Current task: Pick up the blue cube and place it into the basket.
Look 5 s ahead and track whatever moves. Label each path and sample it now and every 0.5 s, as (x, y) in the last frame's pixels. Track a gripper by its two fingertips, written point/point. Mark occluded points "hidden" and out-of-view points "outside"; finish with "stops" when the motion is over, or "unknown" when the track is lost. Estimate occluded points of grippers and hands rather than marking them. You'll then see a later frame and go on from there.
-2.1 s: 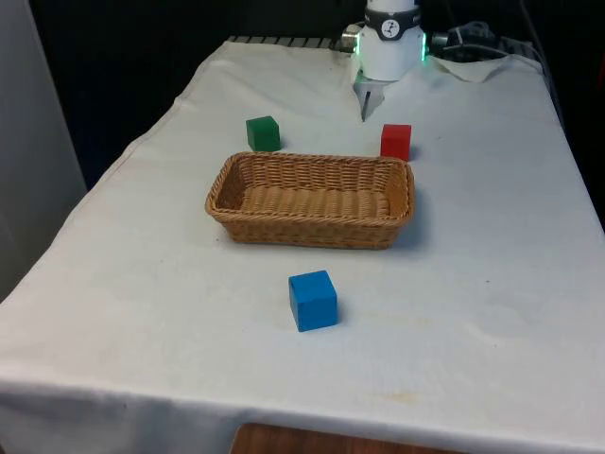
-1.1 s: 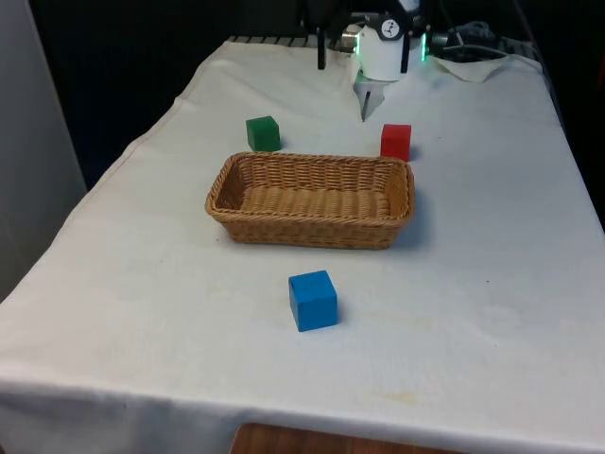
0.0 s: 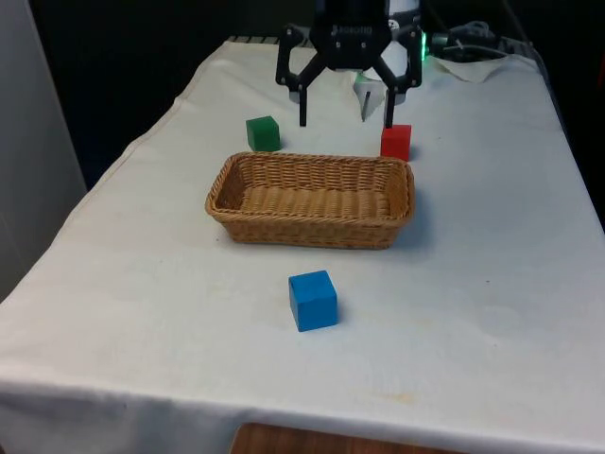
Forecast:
blue cube: (313, 301) (313, 301) (313, 301) (313, 301) (313, 301) (313, 301) (313, 301) (313, 301) (302, 304) (300, 290) (301, 252)
black two-finger gripper: (302, 125)/(389, 127) (300, 147)/(385, 146) (295, 176)/(379, 173) (275, 218)/(355, 212) (261, 257)/(340, 248) (262, 283)/(338, 271) (264, 301)/(338, 288) (263, 315)/(337, 301) (273, 320)/(324, 308) (276, 305)/(322, 295) (276, 267)/(323, 260)

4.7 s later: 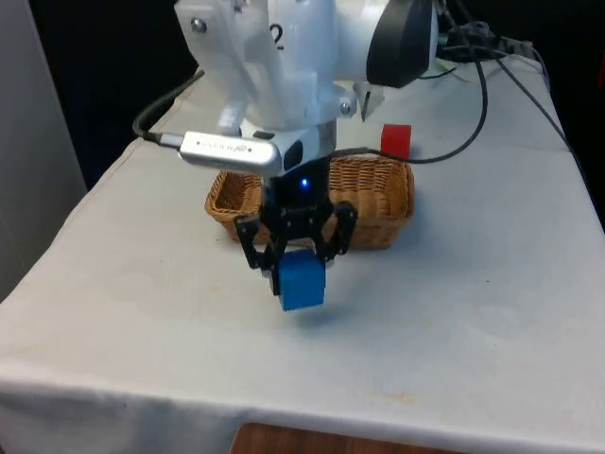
blue cube: (301, 279) (302, 235) (298, 208) (298, 184) (301, 165) (302, 159) (302, 156) (303, 158) (303, 160) (302, 172) (300, 183)
black two-finger gripper: (276, 294)/(322, 286) (276, 250)/(324, 243) (273, 223)/(322, 216) (272, 199)/(321, 194) (277, 180)/(324, 176) (279, 174)/(325, 170) (281, 169)/(325, 166) (282, 171)/(325, 169) (283, 172)/(325, 171) (282, 182)/(323, 183) (280, 190)/(321, 192)

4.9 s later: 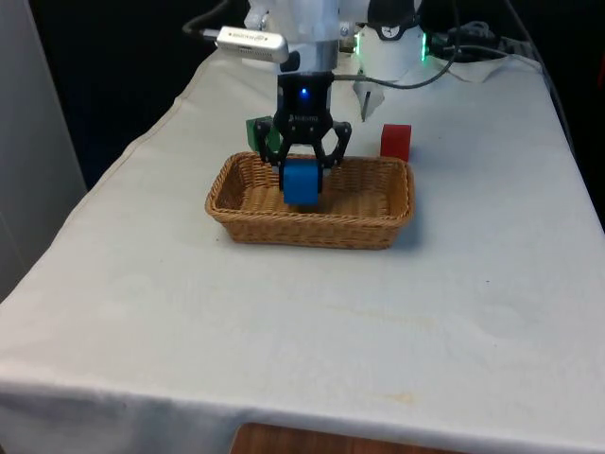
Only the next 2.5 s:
blue cube: (301, 182) (297, 188) (294, 193) stops
black two-finger gripper: (282, 190)/(320, 192) (273, 191)/(322, 194) (265, 192)/(324, 196) (259, 178)/(323, 183) (255, 157)/(322, 162) (252, 148)/(320, 152)

